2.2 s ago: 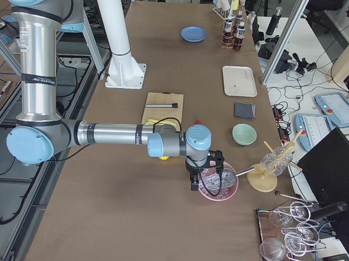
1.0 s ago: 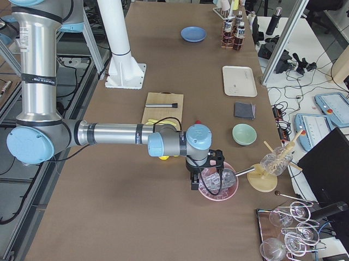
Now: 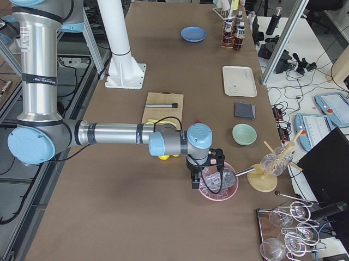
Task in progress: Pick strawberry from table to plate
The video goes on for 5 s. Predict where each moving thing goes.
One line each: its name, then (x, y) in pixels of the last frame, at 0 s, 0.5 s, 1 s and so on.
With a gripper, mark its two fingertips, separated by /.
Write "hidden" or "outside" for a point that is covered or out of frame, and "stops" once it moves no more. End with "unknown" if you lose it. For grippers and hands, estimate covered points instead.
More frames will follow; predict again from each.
robot's left gripper: outside outside (205, 1)/(203, 3) (206, 12)/(204, 15) (206, 15)/(204, 19) (206, 16)/(204, 19) (206, 16)/(204, 19) (206, 16)/(204, 19) (204, 17)/(202, 21) (201, 23)/(199, 26) (199, 26)/(197, 29)
robot's right gripper: (194, 166)/(194, 185) (198, 160)/(200, 179) (202, 149)/(205, 168) (204, 128)/(204, 144) (205, 117)/(203, 130) (203, 117)/(202, 128) (201, 116)/(201, 125) (200, 115)/(200, 124) (205, 109)/(205, 121) (207, 106)/(206, 119) (207, 106)/(207, 119)

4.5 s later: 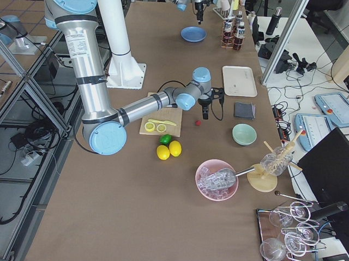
blue plate: (194, 34) (194, 34) (194, 35) (194, 37) (195, 50) (195, 63) (194, 72) (193, 76) stops
robot's left gripper: (201, 22)/(199, 25) (199, 26)/(197, 28) (197, 29)/(196, 31) (198, 31)/(198, 31) (202, 38)/(202, 38) (200, 57)/(200, 57) (193, 67)/(193, 67) (194, 68)/(194, 68) (196, 64)/(196, 66) (202, 39)/(201, 41) (204, 20)/(202, 22)
robot's right gripper: (207, 106)/(206, 119) (207, 106)/(207, 119) (207, 106)/(207, 119) (207, 106)/(206, 119) (207, 106)/(206, 118) (207, 106)/(206, 118) (206, 105)/(206, 118) (206, 105)/(206, 118) (205, 107)/(205, 119) (203, 111)/(203, 123) (202, 115)/(202, 126)

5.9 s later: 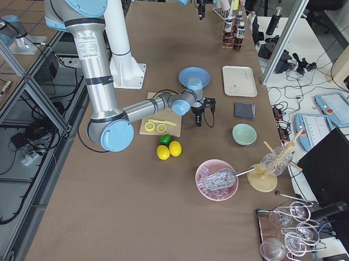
robot's left gripper: (203, 19)/(201, 21) (203, 19)/(201, 21) (203, 19)/(201, 21) (202, 19)/(200, 21) (202, 19)/(200, 21) (202, 19)/(200, 21) (202, 19)/(200, 21) (202, 19)/(200, 21) (202, 19)/(200, 21) (205, 11)/(203, 13) outside/(205, 3)
robot's right gripper: (200, 120)/(200, 126) (201, 113)/(201, 117) (202, 91)/(201, 95) (197, 77)/(196, 81) (194, 77)/(193, 81) (195, 76)/(194, 80) (195, 77)/(194, 80) (196, 76)/(194, 81) (200, 70)/(196, 80) (209, 75)/(205, 85) (212, 95)/(211, 105)

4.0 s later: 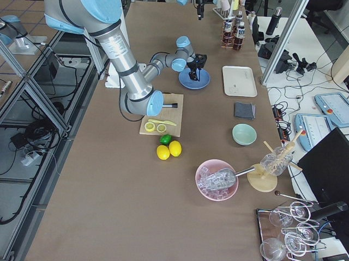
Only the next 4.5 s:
robot's left gripper: (202, 19)/(200, 21) (206, 10)/(203, 13) outside/(205, 3) outside/(205, 0) outside/(203, 1) outside/(201, 1) stops
robot's right gripper: (200, 70)/(196, 80) (210, 76)/(206, 85) (212, 96)/(211, 106) (209, 117)/(211, 129) (197, 157)/(199, 174) (193, 173)/(192, 192) (191, 173)/(190, 192) stops

